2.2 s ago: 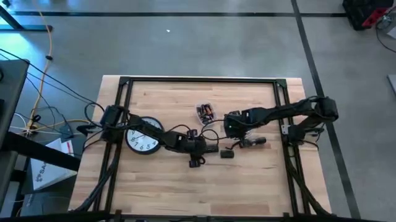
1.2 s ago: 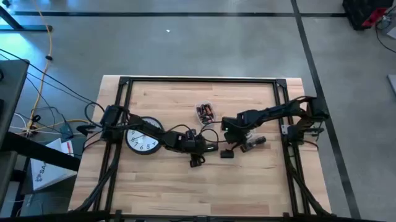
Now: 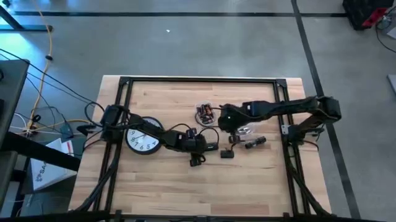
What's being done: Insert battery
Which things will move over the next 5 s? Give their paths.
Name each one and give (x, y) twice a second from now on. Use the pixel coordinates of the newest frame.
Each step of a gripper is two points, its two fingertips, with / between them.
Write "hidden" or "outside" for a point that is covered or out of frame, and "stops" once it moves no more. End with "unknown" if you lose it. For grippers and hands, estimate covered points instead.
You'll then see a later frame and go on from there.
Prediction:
right gripper: (228, 128)/(227, 124) (212, 143)/(212, 139) (208, 146)/(207, 143) (209, 147)/(208, 143) (210, 147)/(209, 143) (209, 147)/(208, 144) (207, 147)/(206, 144) (217, 144)/(216, 140) (227, 141)/(227, 137) (228, 139)/(228, 135) (230, 145)/(230, 139)

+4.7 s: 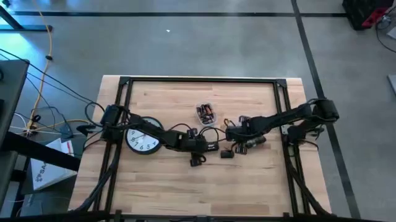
black remote control: (204, 147) (205, 153) (204, 159) (203, 162) stops
silver battery: (211, 146) (211, 152) (210, 158) (209, 161) (209, 160) (209, 160) stops
left gripper: (206, 152)/(205, 143) (205, 157)/(205, 149) (204, 163)/(204, 155) (204, 167)/(204, 158) stops
right gripper: (227, 139)/(227, 135) (232, 149)/(233, 142) (232, 150)/(234, 143) (232, 151)/(234, 143) (232, 151)/(233, 144) (230, 144)/(233, 136) (224, 158)/(226, 148) (223, 159)/(226, 150) (223, 160)/(225, 150) stops

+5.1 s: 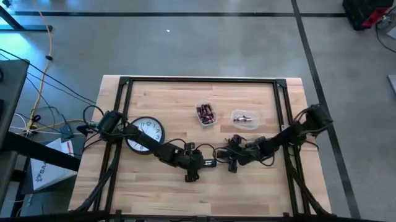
black battery cover: (223, 154) (222, 155) (220, 158) (217, 160) (210, 162) stops
right gripper: (220, 158)/(222, 150) (218, 160)/(220, 151) (216, 162)/(217, 153) (213, 164)/(213, 156) (206, 166)/(207, 157) (206, 166)/(207, 157) (208, 166)/(209, 157) stops

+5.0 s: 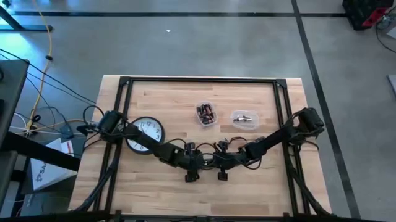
black remote control: (202, 163) (202, 163) (202, 163) (203, 163) (209, 169) (218, 168) (222, 164) (223, 164) (220, 163) (209, 158) (207, 152)
black battery cover: (211, 163) (211, 163) (210, 163) (210, 163) (216, 169) (225, 168) (228, 164) (229, 163) (228, 163) hidden hidden
left gripper: (203, 168)/(203, 159) (203, 168)/(203, 159) (203, 168)/(203, 159) (203, 168)/(203, 159) (207, 173)/(208, 164) (214, 172)/(215, 163) (219, 169)/(219, 160) (220, 169)/(220, 160) (217, 168)/(217, 158) (202, 162)/(202, 151) (189, 166)/(187, 154)
right gripper: (210, 166)/(210, 157) (208, 165)/(208, 159) (206, 164)/(206, 160) (210, 163)/(210, 159) (223, 168)/(222, 162) (227, 172)/(227, 164) (229, 171)/(230, 162) (230, 169)/(230, 160) (224, 168)/(224, 160) (206, 163)/(207, 159) (206, 156)/(209, 150)

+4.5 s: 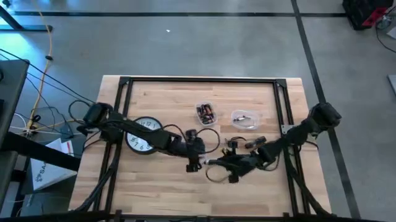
black remote control: (209, 158) (207, 152) (205, 146) stops
clear tub full of batteries: (205, 113) (205, 113) (205, 113) (206, 114) (206, 114) (208, 114) (216, 112) (226, 109) (230, 108) (235, 103) (241, 99)
clear tub with a few silver batteries: (244, 120) (244, 120) (244, 120) (246, 117) (248, 113) (249, 112) hidden (248, 102) (248, 101) (254, 99) (260, 96)
left gripper: (202, 162)/(202, 151) (189, 166)/(187, 154) (177, 170)/(173, 157) (186, 152)/(183, 140) (196, 134)/(194, 124) (204, 122)/(202, 114) (213, 119)/(210, 113) (212, 118)/(210, 113) (194, 121)/(191, 115) (188, 130)/(187, 122) (182, 138)/(183, 128)
right gripper: (206, 163)/(207, 159) (206, 156)/(209, 150) (206, 149)/(210, 142) (219, 139)/(222, 132) (232, 129)/(235, 122) (242, 118)/(244, 113) (241, 113)/(243, 107) (232, 115)/(235, 109) (222, 113)/(225, 109) (227, 107)/(229, 102) (232, 100)/(234, 95)

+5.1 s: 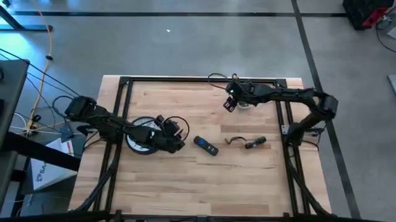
left gripper: (181, 139)/(183, 129) (183, 134)/(184, 124) (185, 128)/(185, 118) (187, 122)/(186, 113) (171, 117)/(169, 109) (164, 117)/(162, 109) (158, 127)/(159, 118) (153, 133)/(155, 124) stops
right gripper: (233, 99)/(235, 94) (238, 108)/(239, 102) (243, 117)/(244, 110) (247, 126)/(248, 118) (249, 127)/(249, 124) stops

